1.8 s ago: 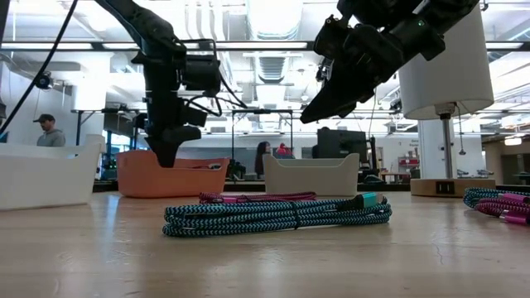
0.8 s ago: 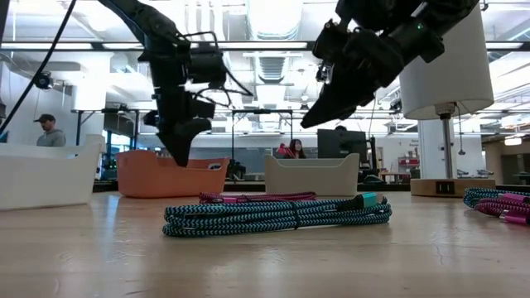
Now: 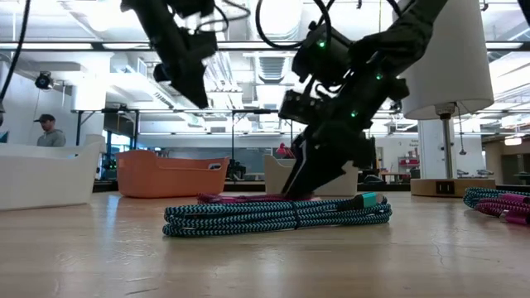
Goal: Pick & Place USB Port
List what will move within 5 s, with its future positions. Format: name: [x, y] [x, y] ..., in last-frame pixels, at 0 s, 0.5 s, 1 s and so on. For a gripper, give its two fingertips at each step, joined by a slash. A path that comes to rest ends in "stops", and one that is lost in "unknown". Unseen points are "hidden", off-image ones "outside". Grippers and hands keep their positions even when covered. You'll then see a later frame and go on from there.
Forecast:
pink braided USB cable: [256, 199] [248, 198] [244, 196] [243, 195] [241, 194] [239, 193] [238, 193] [233, 185] [214, 149] [188, 130] [176, 151]
robot's left gripper: [200, 104]/[203, 103] [210, 96]/[212, 94] [222, 120]/[222, 116] [233, 175]/[231, 172] [233, 188]/[232, 187] [230, 189]/[230, 189] [228, 190]/[228, 190] [225, 184]/[225, 184] [212, 137]/[212, 137] [181, 115]/[181, 115] [168, 153]/[168, 153]
robot's right gripper: [288, 201]/[284, 197] [283, 212]/[281, 209] [269, 199]/[269, 199] [267, 198]/[267, 198] [265, 196]/[265, 196] [262, 193]/[262, 193] [261, 192]/[260, 190] [261, 173]/[261, 169] [267, 144]/[267, 142] [269, 146]/[269, 145] [270, 147]/[270, 146]

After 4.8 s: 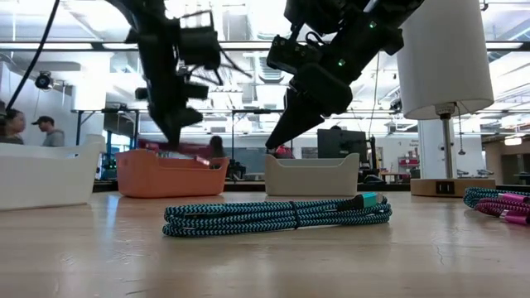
pink braided USB cable: [508, 209] [508, 209] [508, 209] [508, 209] [508, 209] [506, 208] [501, 208] [495, 208] [448, 180] [337, 109] [264, 88]
robot's left gripper: [174, 140]/[174, 140] [171, 166]/[171, 166] [166, 171]/[168, 172] [183, 156]/[187, 159] [191, 148]/[196, 151] [190, 149]/[194, 152] [190, 149]/[194, 152] [191, 149]/[194, 152] [195, 148]/[198, 151] [222, 96]/[224, 94] [205, 83]/[206, 80]
robot's right gripper: [270, 147]/[270, 145] [270, 147]/[271, 146] [271, 148]/[272, 147] [308, 154]/[309, 154] [378, 146]/[381, 153] [452, 145]/[456, 154] outside outside [514, 212]/[516, 213] [326, 111]/[327, 112] [254, 76]/[255, 76]

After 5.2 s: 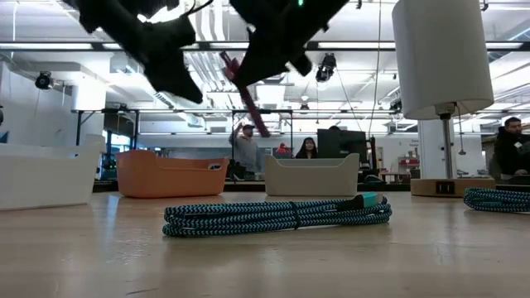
pink braided USB cable: [244, 93] [220, 87] [217, 81] [214, 79] [214, 79] [207, 102] [184, 111] hidden hidden hidden hidden
robot's left gripper: [198, 98]/[199, 95] [214, 93]/[213, 88] [218, 84]/[217, 78] [218, 82]/[217, 80] [217, 82]/[217, 82] [209, 105]/[209, 105] [182, 114]/[183, 114] [163, 141]/[164, 141] [160, 175]/[161, 175] [158, 185]/[160, 188] [172, 169]/[175, 171]
robot's right gripper: [239, 84]/[239, 84] [217, 75]/[218, 76] [216, 71]/[216, 71] [212, 65]/[213, 65] [214, 73]/[217, 76] [227, 101]/[236, 106] [245, 124]/[256, 128] [243, 122]/[254, 127] [241, 121]/[251, 127] [243, 124]/[253, 129] [243, 126]/[254, 131]

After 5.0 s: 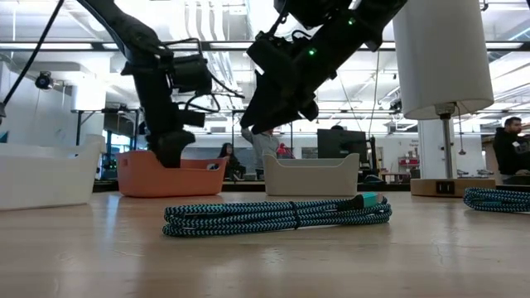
teal braided USB cable: hidden hidden hidden hidden hidden hidden hidden hidden hidden [10, 195] [51, 111]
robot's left gripper: [172, 169]/[175, 171] [182, 146]/[185, 147] [188, 119]/[189, 116] [177, 113]/[178, 108] [107, 139]/[106, 135] outside outside outside outside outside [84, 98]/[84, 98]
robot's right gripper: [243, 126]/[254, 131] [241, 118]/[248, 129] [242, 117]/[249, 128] [244, 120]/[250, 131] [244, 121]/[251, 131] [244, 121]/[251, 131] [245, 121]/[250, 131] [245, 121]/[250, 130] [246, 123]/[251, 132] [250, 128]/[256, 138] [261, 144]/[265, 151]

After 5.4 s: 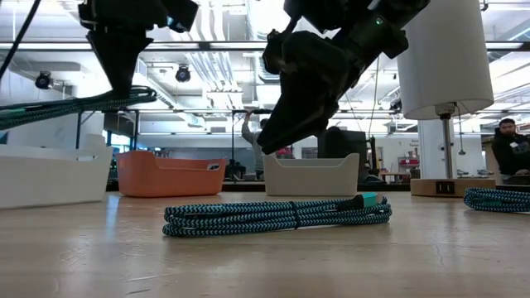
teal braided USB cable: [71, 106] [89, 103] [37, 141] hidden hidden hidden hidden hidden hidden hidden hidden
teal braided USB cable: [277, 216] [277, 216] [277, 216] [277, 216] [277, 216] [277, 216] [277, 216] [269, 216] [259, 215] [241, 199] [212, 158]
robot's left gripper: [123, 99]/[123, 99] [136, 92]/[136, 93] [65, 137]/[65, 137] [52, 172]/[52, 172] [51, 162]/[51, 168] [111, 117]/[113, 121] [178, 82]/[179, 79] [195, 103]/[194, 99] [198, 99]/[196, 94] [198, 101]/[197, 95] [201, 129]/[198, 124]
robot's right gripper: [262, 144]/[266, 151] [262, 145]/[266, 152] [266, 145]/[268, 152] [266, 144]/[269, 153] [266, 141]/[267, 149] [327, 153]/[309, 164] [382, 183]/[351, 190] [378, 205]/[353, 205] [372, 210]/[358, 209] [325, 188]/[324, 188] [273, 152]/[273, 152]

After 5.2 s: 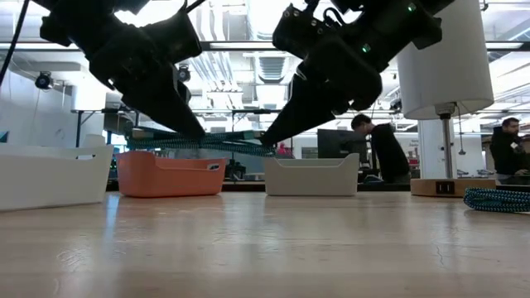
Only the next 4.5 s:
teal braided USB cable: [200, 142] [197, 138] [194, 143] [175, 151] [150, 118] [91, 119] [61, 115] [40, 123] [19, 141] [7, 151]
robot's left gripper: [204, 137]/[200, 134] [195, 148]/[189, 144] [193, 147]/[193, 146] [169, 165]/[168, 165] [153, 124]/[153, 124] [102, 122]/[103, 123] [66, 120]/[66, 120] [54, 109]/[55, 108] outside outside
robot's right gripper: [265, 143]/[265, 143] [261, 139]/[261, 138] [262, 139]/[262, 138] [277, 155]/[277, 153] stops

